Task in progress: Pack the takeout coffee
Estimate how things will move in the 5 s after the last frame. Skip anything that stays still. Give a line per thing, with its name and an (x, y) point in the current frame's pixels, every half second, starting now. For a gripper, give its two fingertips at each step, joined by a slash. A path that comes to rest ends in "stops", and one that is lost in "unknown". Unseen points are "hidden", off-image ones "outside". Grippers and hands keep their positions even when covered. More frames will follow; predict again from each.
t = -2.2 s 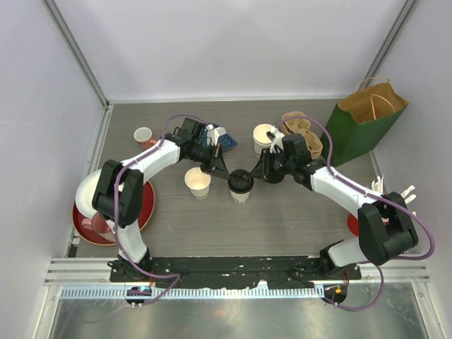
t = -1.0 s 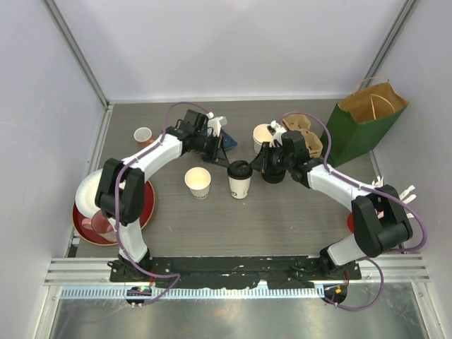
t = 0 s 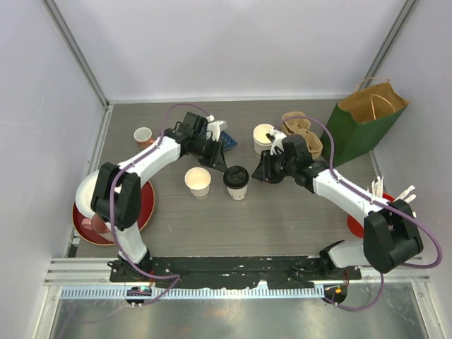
black plastic lid: (273, 169) (273, 169) (273, 169) (274, 169) (275, 167) (266, 156) (230, 152) (200, 173) (199, 176) stops
robot's left gripper: (224, 169)/(226, 170) (222, 167)/(226, 168) (203, 153)/(214, 154) (202, 152)/(212, 153) (201, 151)/(211, 153) (199, 151)/(209, 152) (165, 145)/(177, 145) (155, 160)/(167, 158) stops
robot's right gripper: (253, 176)/(258, 175) (255, 170)/(260, 169) (278, 157)/(287, 158) (281, 165)/(287, 165) (283, 168)/(284, 168) (287, 159)/(288, 159) (224, 132)/(225, 132) (208, 166)/(209, 166) (203, 168)/(204, 167) stops

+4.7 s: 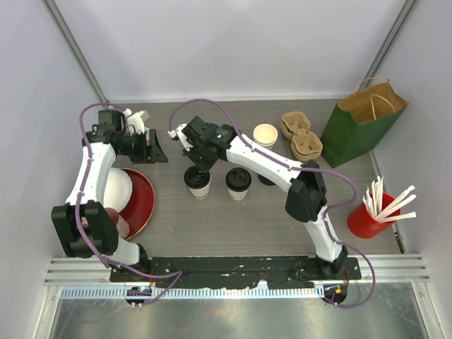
robot's left gripper: (155, 161)/(167, 160) (155, 161)/(167, 160) (156, 162)/(168, 161) (168, 171)/(175, 169) (177, 177)/(181, 175) (180, 179)/(182, 178) (182, 179)/(185, 177) (184, 180)/(186, 178) (187, 182)/(188, 181) (188, 183)/(189, 182) (187, 179)/(189, 178)
robot's right gripper: (201, 169)/(202, 168) (202, 170)/(203, 169) (202, 170)/(203, 169) (202, 171)/(204, 168) (199, 170)/(205, 163) (213, 166)/(217, 164) (207, 174)/(211, 172) (209, 178)/(213, 177) (210, 179)/(213, 178) (212, 176)/(213, 175) (215, 176)/(218, 174)

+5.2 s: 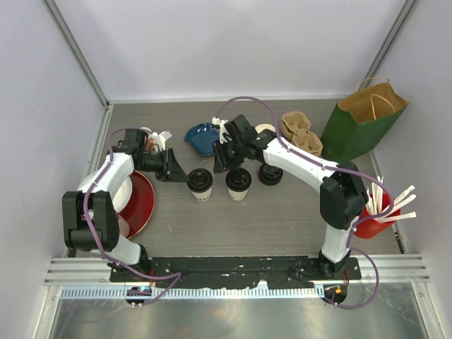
white paper cup: (201, 186) (200, 186) (203, 187) (205, 189) (203, 191) (203, 193) (205, 195) stops
black plastic lid: (200, 180) (199, 180) (202, 181) (204, 183) (202, 186) (202, 188) (204, 190) stops
robot's left gripper: (187, 180)/(189, 179) (185, 172)/(189, 171) (193, 173)/(196, 173) (192, 167)/(195, 167) (195, 174)/(198, 174) (192, 181)/(196, 181) (194, 183)/(197, 184) (197, 185)/(198, 185) (197, 185)/(199, 185) (197, 184)/(198, 184) (196, 181)/(200, 181)
robot's right gripper: (215, 172)/(220, 170) (203, 177)/(211, 172) (203, 174)/(208, 171) (204, 175)/(208, 171) (202, 178)/(206, 175) (203, 179)/(207, 176) (203, 181)/(207, 178) (206, 183)/(209, 181) stops

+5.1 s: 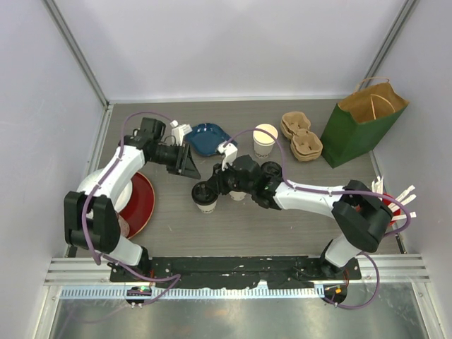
robot's left gripper: (196, 176)/(200, 176) (187, 180)/(191, 179) (192, 189)/(195, 189) (198, 192)/(198, 192) (201, 193)/(201, 193) (193, 181)/(195, 181) (189, 174)/(192, 174) (186, 174)/(190, 174) (178, 171)/(183, 171) stops
robot's right gripper: (207, 185)/(210, 183) (207, 186)/(210, 184) (207, 186)/(210, 184) (211, 188)/(214, 186) (213, 188)/(216, 186) (213, 188)/(216, 186) (212, 190)/(214, 188) (203, 194)/(215, 179) (208, 198)/(209, 184) (209, 197)/(210, 185) (208, 191)/(208, 190)

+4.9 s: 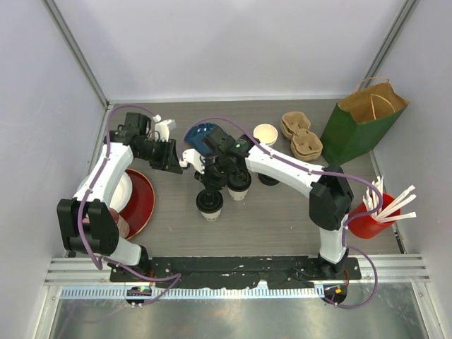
white paper cup: (210, 206) (205, 193) (208, 178) (207, 173) stops
black plastic lid: (209, 201) (205, 188) (208, 173) (207, 168) stops
green paper bag: (362, 124) (362, 124) (362, 124) (362, 124) (362, 124) (362, 124) (362, 124) (365, 127) (369, 131) (368, 105) (275, 135)
robot's left gripper: (177, 171)/(182, 171) (176, 170)/(180, 170) (173, 167)/(177, 168) (172, 167)/(177, 167) (172, 167)/(177, 167) (169, 165)/(177, 166) (165, 163)/(180, 165) (165, 163)/(179, 165) (164, 162)/(178, 165) (162, 161)/(176, 164) (140, 158)/(156, 157)
robot's right gripper: (208, 192)/(208, 190) (206, 181)/(206, 180) (212, 161)/(213, 160) (210, 158)/(211, 157) (207, 162)/(212, 154) (223, 134)/(237, 120) (322, 102)/(346, 98) (331, 114)/(349, 111) (352, 109)/(352, 109) (354, 71)/(354, 71) (255, 87)/(255, 86)

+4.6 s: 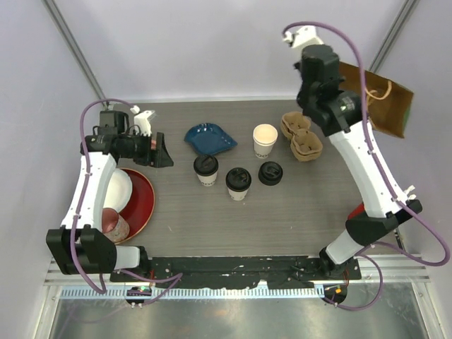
green paper bag: (367, 100) (250, 144) (232, 172) (221, 201) (223, 203) (225, 201) (221, 203) stops
robot's left gripper: (158, 160)/(173, 163) (136, 158)/(152, 156) (129, 154)/(145, 152) (127, 151)/(144, 149) (129, 153)/(145, 152) (129, 154)/(146, 153) (135, 154)/(151, 154) (159, 145)/(174, 152) (181, 163)/(193, 175) (184, 165)/(194, 178) (183, 166)/(193, 180)
robot's right gripper: (332, 67)/(332, 67) (241, 96)/(241, 96) (217, 129)/(217, 128) (195, 182)/(195, 182) (190, 193)/(190, 193) (174, 197)/(179, 189) (157, 192)/(168, 166) (297, 79)/(317, 77) (304, 118)/(318, 124) (300, 127)/(313, 133) (301, 130)/(305, 131)

